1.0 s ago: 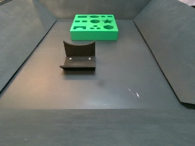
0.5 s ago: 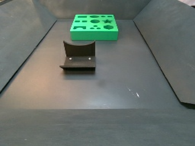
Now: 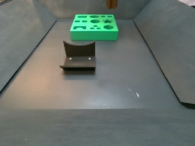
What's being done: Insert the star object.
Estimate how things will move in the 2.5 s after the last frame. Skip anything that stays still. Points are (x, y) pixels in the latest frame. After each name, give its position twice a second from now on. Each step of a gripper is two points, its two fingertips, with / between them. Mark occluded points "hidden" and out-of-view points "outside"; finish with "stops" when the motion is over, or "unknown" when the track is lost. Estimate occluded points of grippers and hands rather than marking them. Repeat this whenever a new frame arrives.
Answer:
brown star-shaped peg: (112, 3) (110, 7) (109, 11) (108, 12) (110, 15) (111, 19)
robot gripper: outside outside (105, 10)/(114, 10) (103, 11)/(113, 11) (105, 15)/(114, 15) (106, 19)/(115, 19)

